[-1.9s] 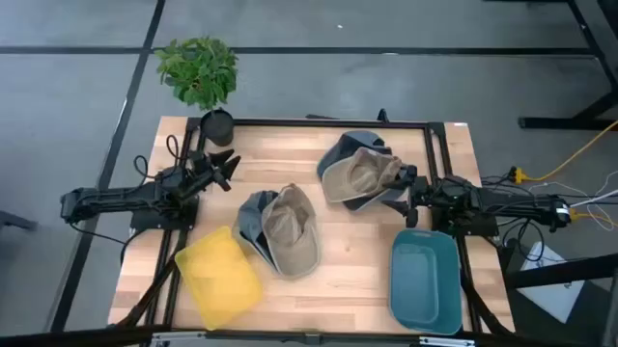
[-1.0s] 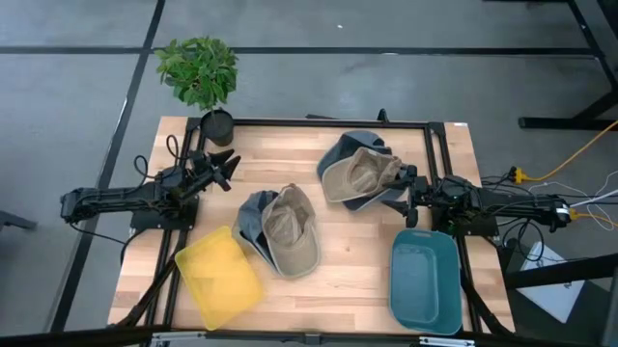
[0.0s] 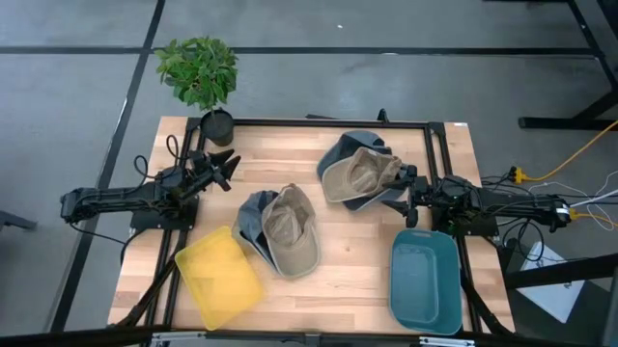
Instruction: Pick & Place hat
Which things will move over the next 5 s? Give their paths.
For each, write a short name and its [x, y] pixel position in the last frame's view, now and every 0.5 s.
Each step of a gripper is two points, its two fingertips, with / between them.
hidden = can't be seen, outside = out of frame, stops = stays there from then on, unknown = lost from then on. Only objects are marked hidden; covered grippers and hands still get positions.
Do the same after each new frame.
beige baseball cap: [291, 231] [291, 231] [291, 231] [291, 231] [291, 231] [291, 231] [291, 231] [291, 230] [289, 211] [293, 188] [291, 184]
robot's left gripper: [235, 151]/[241, 157] [235, 151]/[241, 157] [234, 149]/[241, 156] [244, 161]/[248, 173] [259, 173]/[262, 186] [266, 203]/[267, 215] [269, 212]/[271, 224] [266, 203]/[268, 207] [276, 173]/[276, 174] [280, 165]/[280, 165] [273, 155]/[273, 155]

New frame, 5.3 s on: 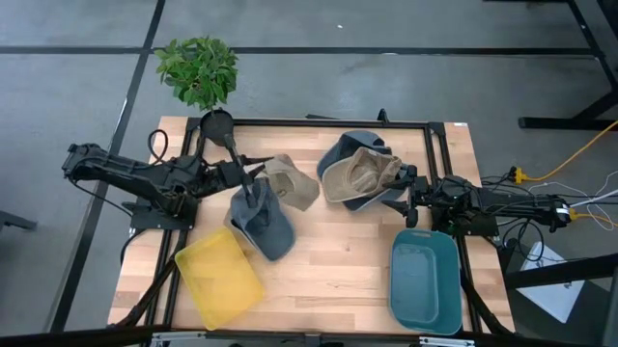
beige baseball cap: [291, 182] [288, 201] [297, 188] [308, 173] [312, 158] [303, 143] [297, 131] [297, 128] [296, 131] [301, 134] [305, 138]
robot's left gripper: [276, 161]/[276, 162] [277, 172]/[277, 173] [275, 152]/[276, 153] [292, 136]/[293, 137] [295, 132]/[296, 132] [275, 108]/[275, 108] [275, 101]/[275, 101] [275, 101]/[275, 102] [269, 118]/[275, 122] [237, 120]/[253, 134] [237, 144]/[251, 160]
robot's right gripper: [381, 202]/[382, 187] [385, 187]/[385, 176] [388, 173]/[390, 164] [378, 181]/[378, 167] [344, 183]/[345, 168] [310, 176]/[314, 161] [294, 165]/[301, 150] [299, 149]/[305, 141] [306, 141]/[307, 140] [319, 129]/[319, 129] [334, 119]/[334, 119]

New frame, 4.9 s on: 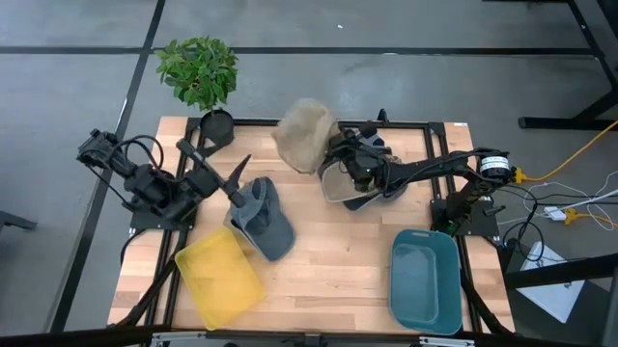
beige baseball cap: [306, 136] [298, 150] [294, 158] [294, 159] [294, 161] [294, 162] [293, 161] [290, 157] stops
robot's left gripper: [237, 140]/[252, 156] [239, 149]/[253, 165] [270, 157]/[281, 171] [297, 187]/[301, 204] [289, 191]/[285, 209] [287, 168]/[289, 185] [298, 165]/[299, 182] [297, 161]/[297, 178] [296, 159]/[297, 166] [293, 160]/[293, 160] [272, 152]/[272, 152]
robot's right gripper: [332, 120]/[333, 120] [317, 129]/[318, 128] [312, 134]/[312, 133] [312, 134]/[312, 133] [310, 138]/[311, 137] [310, 138]/[311, 137] [311, 138]/[311, 137] [303, 140]/[304, 139] [298, 144]/[298, 143] [298, 143]/[299, 142] [305, 135]/[306, 134]

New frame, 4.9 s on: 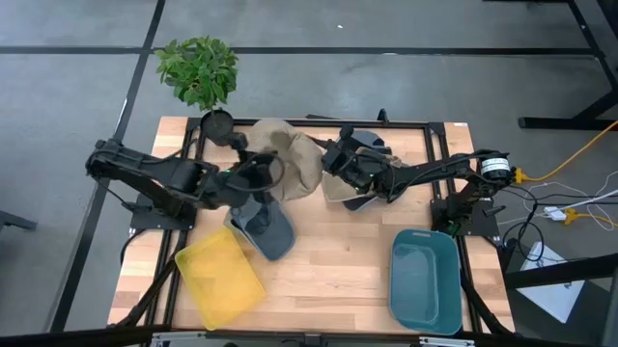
beige baseball cap: [286, 159] [288, 158] [293, 147] [288, 149] [283, 153] [281, 156] [282, 159] [279, 159] [272, 159] [264, 158] [266, 153]
robot's left gripper: [275, 152]/[275, 152] [271, 161]/[271, 161] [265, 167]/[265, 167] [254, 165]/[254, 175] [253, 155]/[250, 165] [261, 146]/[260, 159] [265, 157]/[265, 157] [250, 140]/[250, 141] [247, 121]/[247, 121] stops
robot's right gripper: [303, 137]/[303, 136] [304, 135]/[305, 134] [315, 124]/[316, 124] [309, 121]/[309, 121] [301, 128]/[302, 127] [299, 132]/[300, 131] [299, 132]/[301, 130] [292, 148]/[298, 138] [277, 165]/[284, 148] [264, 145]/[275, 129] [273, 132]/[276, 128]

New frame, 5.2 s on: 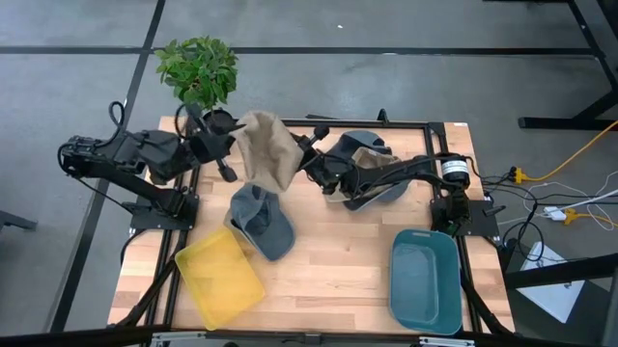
beige baseball cap: [267, 151] [267, 154] [275, 141] [283, 127] [291, 114] [288, 114] [283, 115] [276, 124] [268, 128] [260, 132] [260, 129]
robot's left gripper: [246, 125]/[247, 126] [239, 125]/[245, 138] [241, 136]/[247, 154] [247, 150]/[251, 168] [266, 141]/[274, 157] [284, 132]/[292, 147] [284, 129]/[285, 130] [255, 118]/[255, 119] [231, 105]/[231, 105] [234, 111]/[234, 112] [239, 115]/[239, 115]
robot's right gripper: [279, 130]/[280, 129] [302, 126]/[303, 126] [328, 116]/[329, 116] [319, 118]/[320, 118] [332, 95]/[333, 95] [328, 96]/[329, 95] [320, 99]/[321, 98] [306, 121]/[310, 117] [280, 146]/[286, 130] [284, 132]/[290, 117] [284, 134]/[286, 125]

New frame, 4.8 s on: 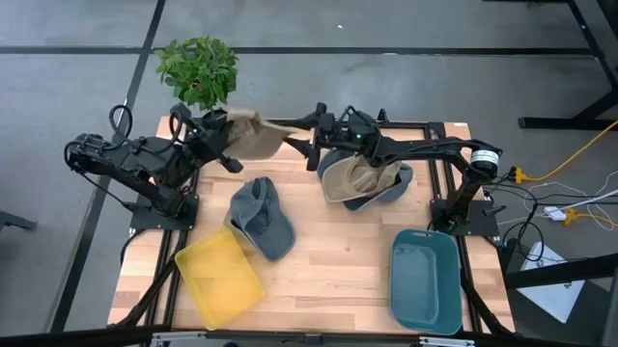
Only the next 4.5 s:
beige baseball cap: [255, 134] [268, 120] [281, 107] [298, 110] [295, 138] [288, 154] [281, 169] [283, 183] [286, 196] [290, 209]
robot's left gripper: [237, 113]/[237, 113] [237, 114]/[239, 116] [221, 112]/[233, 124] [220, 112]/[232, 125] [220, 112]/[232, 125] [219, 112]/[232, 125] [240, 145]/[246, 160] [247, 179]/[245, 195] [265, 201]/[260, 217] [272, 209]/[267, 225]
robot's right gripper: [283, 137]/[287, 122] [285, 133]/[285, 132] [315, 117]/[316, 116] [328, 118]/[328, 118] [325, 134]/[325, 133] [315, 132]/[315, 132] [318, 158]/[318, 157] [327, 191]/[327, 190] stops

